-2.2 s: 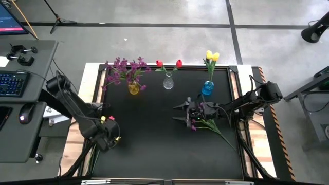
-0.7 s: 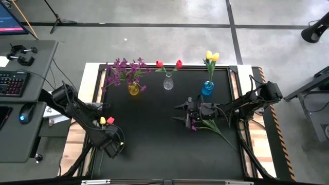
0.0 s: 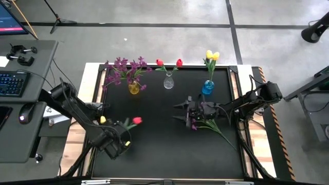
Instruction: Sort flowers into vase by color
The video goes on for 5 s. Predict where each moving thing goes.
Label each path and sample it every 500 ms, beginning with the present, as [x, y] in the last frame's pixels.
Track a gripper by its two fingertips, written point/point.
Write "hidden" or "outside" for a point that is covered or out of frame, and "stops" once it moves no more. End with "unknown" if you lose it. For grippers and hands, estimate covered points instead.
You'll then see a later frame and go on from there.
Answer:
red tulip: [119, 135] [155, 133] [161, 100] [174, 97] [168, 90] [168, 80] [169, 77] [168, 77] [167, 76] [168, 74] [168, 73]
red tulip: [174, 71] [174, 71] [174, 71] [174, 71] [174, 70] [172, 67] [170, 58] stops
red tulip: [163, 70] [163, 70] [163, 70] [163, 70] [163, 70] [164, 68] [164, 61] [165, 66] [165, 69] stops
left gripper: [118, 134]/[120, 135] [155, 132]/[155, 134] [162, 98]/[162, 100] [174, 92]/[175, 94] [166, 86]/[167, 87] [165, 76]/[166, 77] [166, 73]/[167, 75] [165, 75]/[167, 76] [164, 75]/[166, 76] [164, 73]/[166, 74] [163, 72]/[167, 74]
right gripper: [173, 106]/[172, 117] [175, 105]/[176, 117] [181, 104]/[183, 117] stops

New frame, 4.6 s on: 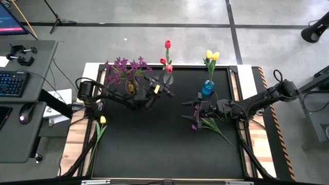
left gripper: [164, 72]/[167, 74] [163, 71]/[168, 74] [161, 70]/[169, 74] [162, 76]/[170, 80] [167, 93]/[171, 96] [172, 109]/[173, 112] [156, 143]/[156, 145] [154, 147]/[153, 149] [155, 143]/[154, 145] [156, 140]/[155, 141] [156, 140]/[155, 141]
right gripper: [181, 104]/[181, 116] [181, 104]/[181, 116] [181, 104]/[181, 116] [182, 104]/[182, 116] [183, 103]/[183, 115] [184, 103]/[185, 115] [185, 111]/[185, 121] [193, 116]/[192, 125] [202, 120]/[200, 128] [212, 125]/[208, 132] [213, 127]/[211, 130]

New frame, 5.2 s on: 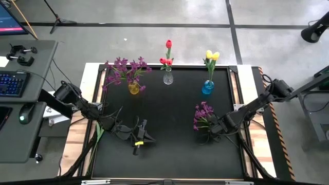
purple flower sprig: [210, 123] [203, 121] [183, 119] [156, 117] [129, 115] [119, 101] [120, 91] [123, 83] [125, 74] [126, 70] [126, 74]
left gripper: [156, 140]/[155, 141] [150, 134]/[150, 136] [139, 127]/[139, 129] [123, 118]/[123, 121] [108, 110]/[108, 112] [107, 112]/[107, 114] stops
right gripper: [213, 127]/[212, 129] [207, 124]/[206, 126] [188, 119]/[187, 121] [160, 113]/[160, 115] [133, 107]/[133, 109] [123, 91]/[123, 93] [125, 85]/[125, 87] [127, 82]/[126, 84] [128, 78]/[128, 80] stops

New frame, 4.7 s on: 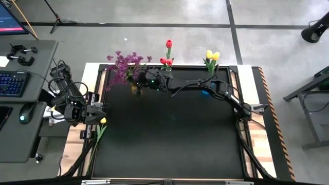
purple flower sprig: [126, 71] [127, 75] [129, 78] [131, 80] [133, 81] stops
left gripper: [107, 114]/[107, 116] [107, 114]/[107, 116] [107, 113]/[107, 115] [110, 112]/[110, 114] [115, 111]/[115, 113] [120, 111]/[120, 113] [131, 124]/[130, 126] [132, 137]/[133, 141] [105, 135]/[113, 140] [98, 137]/[106, 141] [95, 140]/[101, 142]
right gripper: [127, 77]/[127, 79] [130, 77]/[130, 80] [133, 77]/[132, 82] [138, 77]/[136, 86] [145, 80]/[144, 90] [152, 83]/[151, 94] [162, 92]/[160, 104] [172, 103]/[170, 114] [188, 106]/[186, 117] stops

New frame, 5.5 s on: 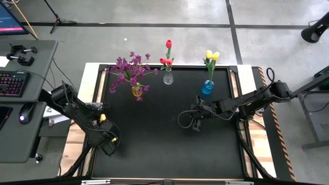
yellow tulip: [98, 139] [107, 138] [139, 132] [171, 117] [191, 103] [204, 104] [205, 128] [206, 133] [210, 107] [211, 83] [211, 78]
left gripper: [97, 140]/[99, 141] [106, 137]/[108, 138] [141, 129]/[142, 131] [173, 116]/[173, 118] [191, 104]/[192, 106] [204, 104]/[204, 106] [203, 125]/[203, 127] [204, 131]/[204, 133] [208, 105]/[209, 107] [209, 81]/[210, 83] [211, 77]/[212, 79]
right gripper: [190, 106]/[188, 118] [190, 106]/[188, 118] [198, 112]/[197, 123] [207, 116]/[207, 129] [206, 117]/[208, 131] [207, 117]/[209, 132] [213, 115]/[213, 128] [215, 114]/[215, 125] [221, 104]/[217, 115] [225, 97]/[219, 108] [225, 98]/[220, 108]

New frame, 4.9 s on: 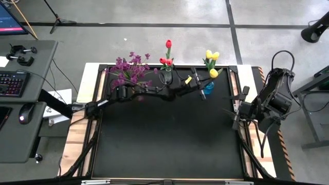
left gripper: [211, 78]/[212, 80] [211, 76]/[212, 78] [211, 75]/[212, 77] [211, 75]/[213, 78] [210, 76]/[213, 82] [205, 75]/[209, 84] [194, 86]/[203, 104] [169, 104]/[174, 118] [152, 106]/[153, 117] [141, 104]/[142, 114] [139, 104]/[140, 114]
right gripper: [225, 98]/[221, 108] [224, 98]/[220, 108] [224, 98]/[218, 108] [223, 98]/[218, 108] [223, 97]/[220, 108] [223, 96]/[220, 108] [223, 96]/[220, 107] [223, 97]/[221, 109] [221, 103]/[220, 114] [217, 111]/[217, 123] [213, 110]/[213, 121]

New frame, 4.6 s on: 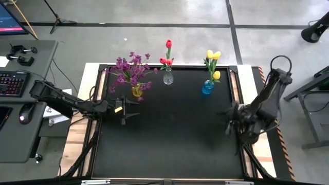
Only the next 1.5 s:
right gripper: [216, 113]/[216, 124] [212, 110]/[212, 120] [208, 106]/[208, 115] [203, 103]/[203, 111]

